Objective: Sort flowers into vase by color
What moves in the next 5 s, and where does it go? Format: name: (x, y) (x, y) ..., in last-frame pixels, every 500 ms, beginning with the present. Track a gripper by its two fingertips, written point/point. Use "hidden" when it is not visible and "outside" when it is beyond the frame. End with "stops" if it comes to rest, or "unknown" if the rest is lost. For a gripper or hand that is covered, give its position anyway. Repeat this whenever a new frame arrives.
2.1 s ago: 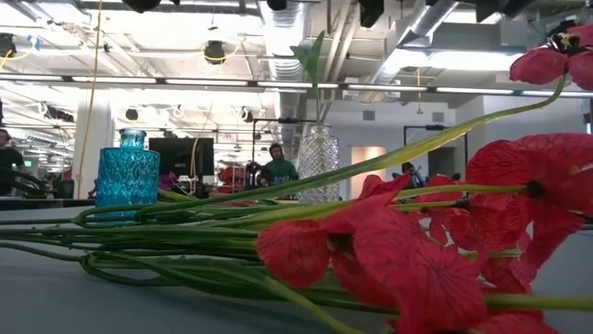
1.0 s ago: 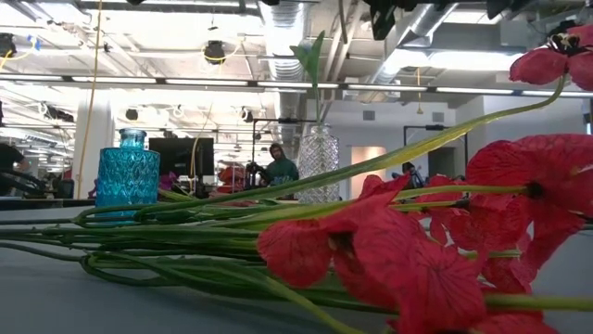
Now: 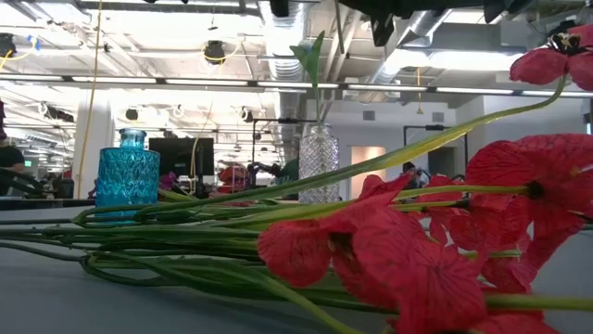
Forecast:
white tulip: (339, 19) (331, 24) (327, 45) (330, 54) (334, 62) (338, 71) (341, 78) stops
robot's left gripper: outside outside (342, 20)/(342, 20) (342, 36)/(342, 36) (343, 68)/(343, 68) (334, 85)/(339, 82) (294, 76)/(299, 70) (196, 73)/(188, 61) (167, 112)/(156, 102) (173, 52)/(137, 20) (223, 43)/(196, 19)
robot's right gripper: outside (352, 0)/(347, 19) (385, 42)/(380, 60) (386, 50)/(382, 67) (390, 43)/(384, 61) (396, 30)/(388, 52) (418, 50)/(410, 75) (457, 35)/(440, 71) (542, 60)/(505, 94) (549, 115)/(508, 130) (508, 111)/(476, 123)

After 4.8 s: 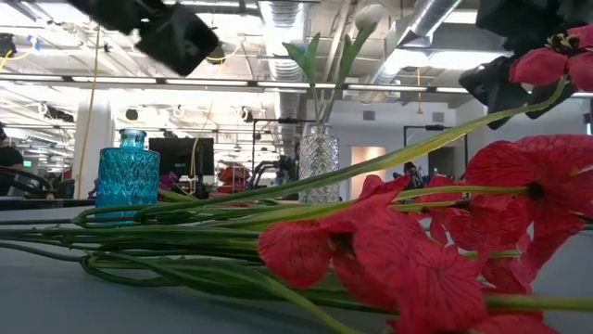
red poppy bunch: (380, 232) (380, 232) (380, 232) (380, 232) (380, 232) (383, 234) (320, 167) (198, 16) (275, 15) (270, 18) (270, 17)
robot's left gripper: (178, 61)/(139, 32) (237, 40)/(220, 8) outside (87, 114)/outside (122, 196)/(53, 186) (145, 269)/(88, 284) (197, 176)/(196, 177) outside outside outside outside
robot's right gripper: (529, 117)/(492, 128) (478, 76)/(449, 94) (477, 16)/(448, 56) (545, 57)/(500, 104) (575, 87)/(520, 131) (501, 134)/(469, 155) (496, 124)/(472, 139) (490, 107)/(477, 113) (488, 118)/(475, 127) outside outside

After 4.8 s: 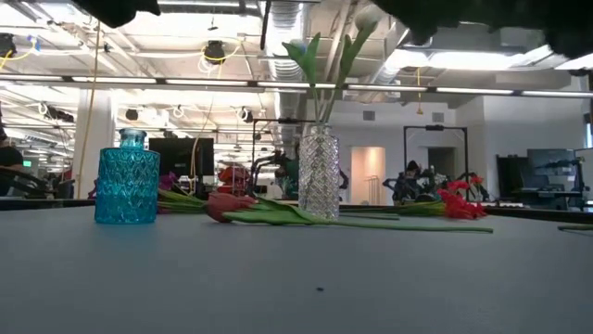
red poppy bunch: (267, 17) (274, 17) (282, 17) (287, 18) (309, 20) (319, 21) (313, 23) (309, 25) (305, 27) (303, 28) (311, 30)
robot's left gripper: outside outside outside outside outside outside outside outside outside (309, 23)/(309, 23) (325, 63)/(325, 63)
robot's right gripper: outside outside outside outside outside outside outside outside (357, 23)/(353, 44) (393, 22)/(391, 37) (397, 35)/(396, 46)

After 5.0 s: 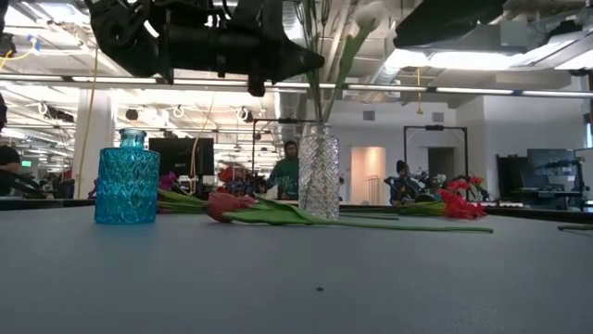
white tulip: (341, 77) (324, 71) (313, 67) (313, 67) (307, 67) (292, 67) (305, 67) stops
red poppy bunch: (311, 30) (314, 33) (317, 36) (318, 39) (310, 42) (288, 44) (298, 45) stops
red flower bunch with long stem: (434, 207) (434, 207) (434, 207) (434, 207) (434, 207) (434, 207) (434, 207) (434, 207) (437, 194) (435, 159) (416, 69)
clear glass vase: (319, 173) (312, 172) (309, 172) (307, 171) (304, 170) (299, 169) (305, 170) stops
pale blue tulip with green leaves: (310, 85) (309, 85) (309, 85) (309, 85) (304, 85) (292, 85) (302, 85) stops
robot's left gripper: (325, 63)/(325, 63) (322, 91)/(322, 91) (323, 95)/(323, 95) (321, 101)/(321, 101) (319, 106)/(325, 97) (297, 101)/(302, 91) (307, 70)/(309, 56) (296, 90)/(295, 77) (217, 107)/(214, 100) (179, 33)/(174, 20) outside
robot's right gripper: (397, 35)/(396, 46) (405, 83)/(406, 84) (419, 120)/(425, 124) (412, 143)/(421, 146) (387, 170)/(395, 172) (375, 195)/(381, 196) (369, 205)/(375, 205) (373, 207)/(379, 206) (383, 224)/(385, 223) (387, 153)/(387, 153) (375, 16)/(375, 16)

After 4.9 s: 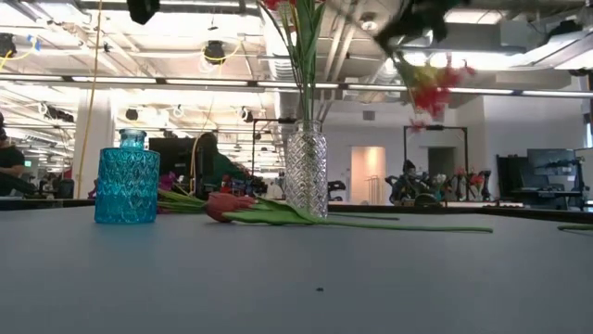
red flower bunch with long stem: (412, 70) (428, 67) (444, 65) (440, 93) (407, 109) (388, 95) (386, 84) (386, 66) (371, 28) (357, 23) (350, 20)
robot's left gripper: outside outside outside (216, 72)/(214, 46) (288, 123)/(291, 96) (306, 128)/(310, 102) (302, 114)/(303, 112) (313, 114)/(314, 114) (346, 67)/(346, 67) (362, 43)/(362, 43) (362, 46)/(362, 46)
robot's right gripper: (376, 42)/(376, 42) outside outside (419, 92)/(418, 91) (370, 95)/(369, 95) (349, 81)/(349, 80) (349, 84)/(347, 80) (367, 84)/(356, 60) (491, 56)/(452, 65) (431, 7)/(412, 31) outside/(348, 20)

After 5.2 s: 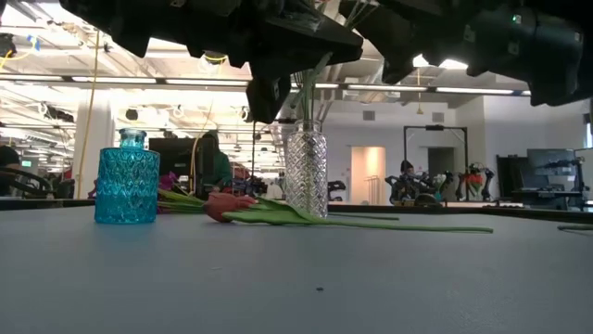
white tulip: (309, 67) (309, 67) (309, 67) (309, 67) (309, 67) (317, 67) (330, 67) (323, 67) stops
red poppy bunch: (299, 45) (299, 45) (299, 45) (299, 45) (299, 45) (309, 45) (327, 43) (319, 43) (313, 46) (300, 49) (303, 49)
red flower bunch with long stem: (350, 20) (352, 22) (408, 26) (375, 22) (371, 24) (364, 28) (369, 23) (365, 19) (363, 20) (357, 30) (354, 30)
pale blue tulip with green leaves: (305, 85) (305, 85) (305, 85) (305, 85) (305, 85) (310, 83) (322, 81) (315, 82) (308, 83) (302, 80) (302, 80)
robot's left gripper: (363, 49)/(363, 49) (360, 59)/(363, 41) (278, 105)/(284, 94) (262, 153)/(269, 154) (282, 144)/(287, 139) (291, 149)/(295, 144) stops
robot's right gripper: outside/(342, 10) (349, 5)/(349, 6) (389, 27)/(389, 28) (357, 35)/(357, 35) (350, 39)/(350, 39) (344, 45)/(344, 45) (334, 46)/(334, 46) (349, 32)/(349, 32) (349, 34)/(349, 35) (339, 51)/(339, 51) (335, 54)/(336, 54)

